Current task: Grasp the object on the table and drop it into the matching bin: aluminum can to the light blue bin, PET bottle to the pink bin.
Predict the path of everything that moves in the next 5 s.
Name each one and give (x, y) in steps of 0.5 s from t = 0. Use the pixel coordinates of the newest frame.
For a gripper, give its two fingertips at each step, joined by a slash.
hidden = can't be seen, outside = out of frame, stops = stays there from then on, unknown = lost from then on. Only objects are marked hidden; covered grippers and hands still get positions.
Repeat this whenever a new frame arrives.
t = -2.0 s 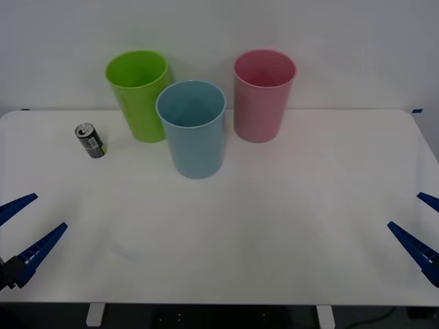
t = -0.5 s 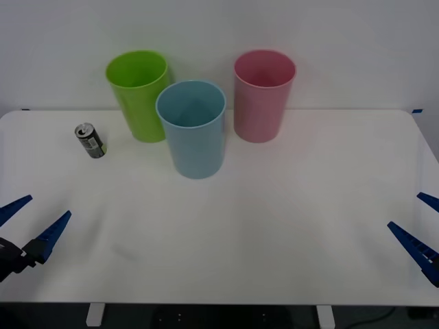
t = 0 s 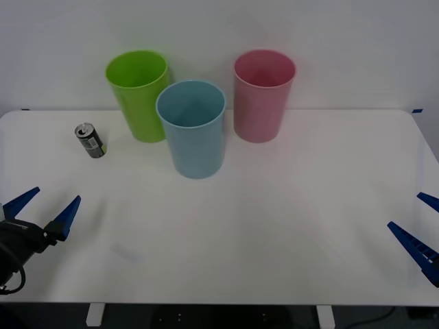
robot's left gripper: (78, 198)/(40, 190) (84, 184)/(48, 181) (95, 170)/(59, 169) (94, 166)/(57, 166) (100, 160)/(64, 162) (104, 152)/(68, 154) (107, 145)/(71, 148) (106, 139)/(69, 143) (106, 137)/(69, 141) (102, 137)/(75, 140) (90, 139)/(89, 139)

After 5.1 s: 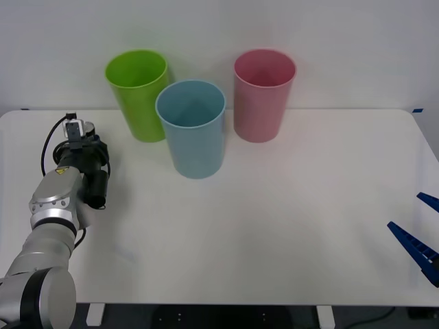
black aluminum soda can: (91, 140) (95, 139) (97, 138) (91, 139) (79, 133) (70, 109) (71, 75) (111, 54) (150, 52) (185, 60) hidden
robot's left gripper: (90, 139)/(89, 139) (94, 139)/(93, 139) (97, 137)/(96, 137) (92, 138)/(92, 138) (79, 132)/(79, 132) (69, 108)/(68, 108) (71, 74)/(71, 74) (104, 45)/(103, 45) (163, 53)/(162, 53) (188, 59)/(187, 58) (191, 60)/(185, 57)

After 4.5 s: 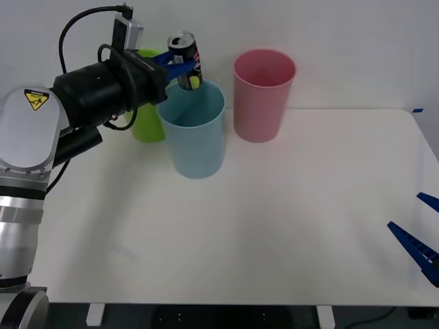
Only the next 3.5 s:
robot's left gripper: (187, 59)/(186, 58) (190, 60)/(187, 58) (203, 68)/(172, 49) (200, 69)/(166, 50) (174, 74)/(142, 58) (133, 93)/(102, 78) (86, 133)/(53, 113) (56, 174)/(21, 149)

